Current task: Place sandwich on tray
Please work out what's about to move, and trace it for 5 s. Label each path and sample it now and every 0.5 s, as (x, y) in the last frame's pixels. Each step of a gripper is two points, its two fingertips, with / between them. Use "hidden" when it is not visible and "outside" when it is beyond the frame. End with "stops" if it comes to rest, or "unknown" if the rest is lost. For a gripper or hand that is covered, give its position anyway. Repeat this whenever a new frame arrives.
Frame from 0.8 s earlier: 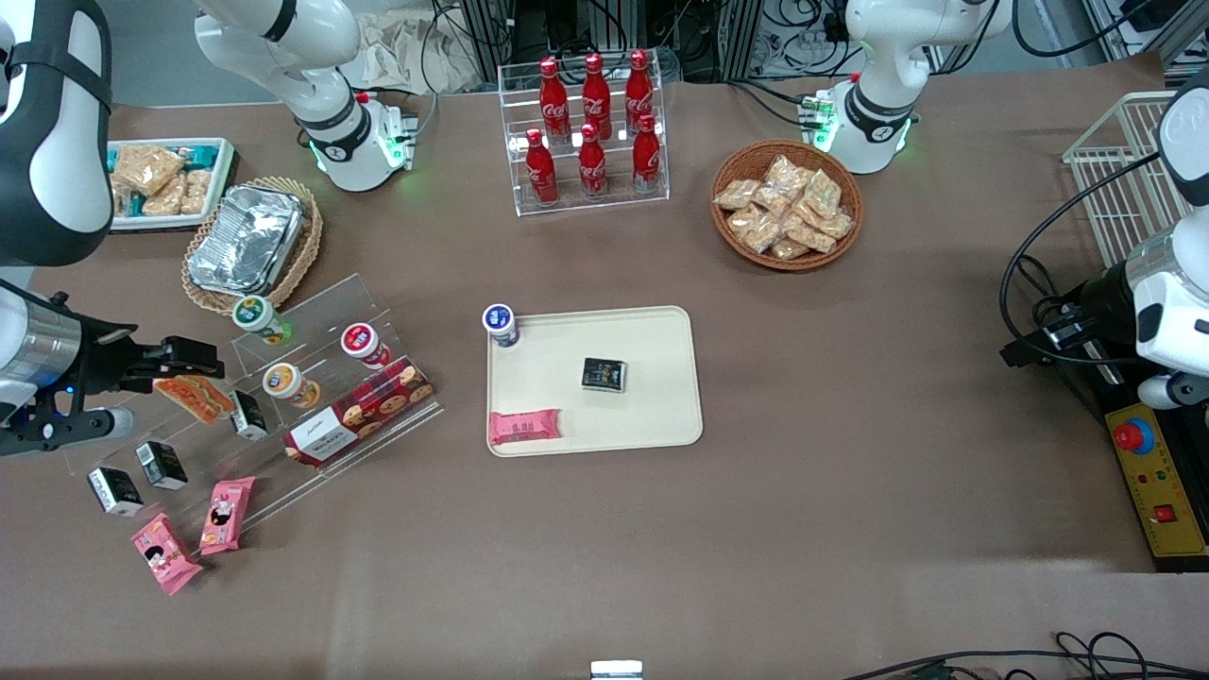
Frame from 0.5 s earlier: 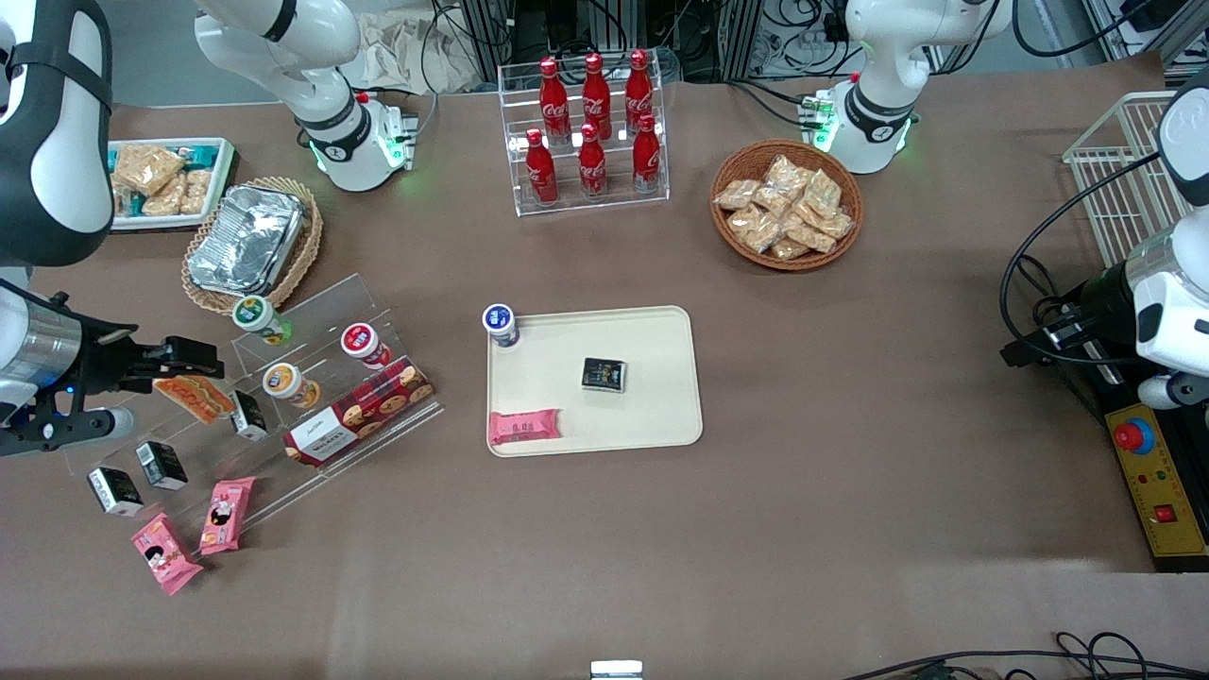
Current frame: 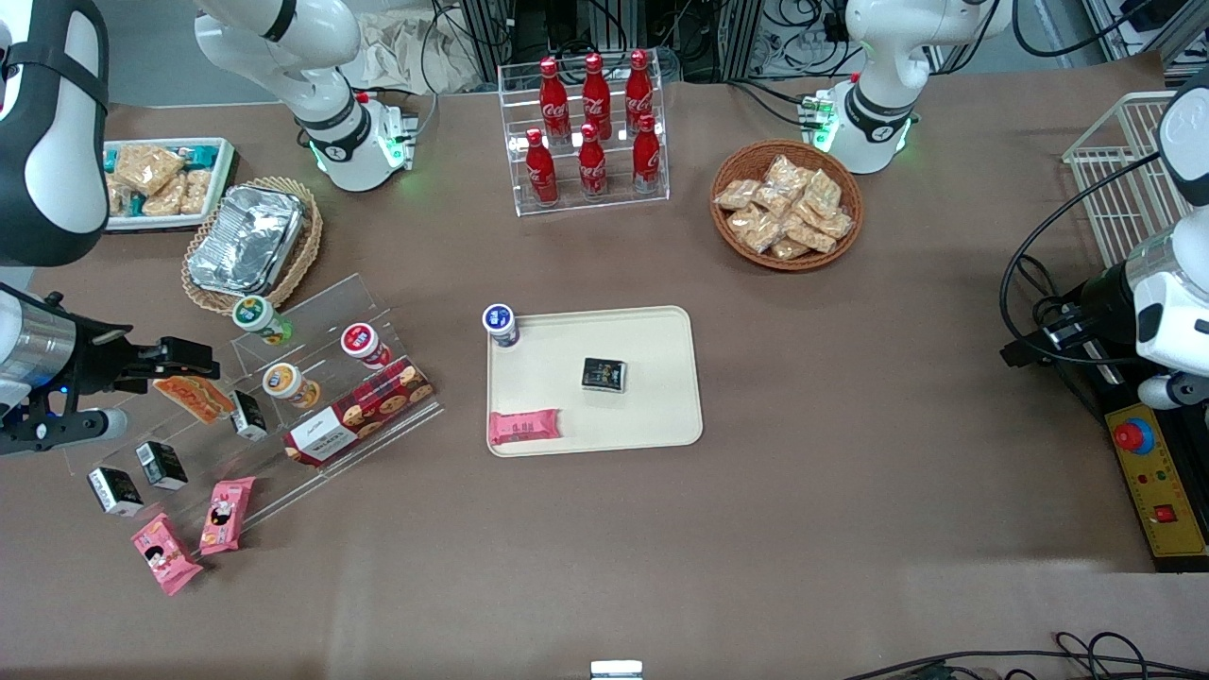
wrapped sandwich: (195, 393) (195, 393) (195, 393) (195, 393) (195, 393) (195, 393) (196, 395) (168, 391) (299, 385) (484, 404) (535, 407)
gripper: (151, 385)/(216, 372) (146, 373)/(213, 359) (125, 356)/(189, 335) (129, 370)/(185, 339) (141, 400)/(193, 367) (162, 396)/(205, 368) (178, 389)/(194, 377) (146, 382)/(156, 374) (274, 372)/(281, 361) (461, 399)/(464, 388) (589, 384)/(591, 375)

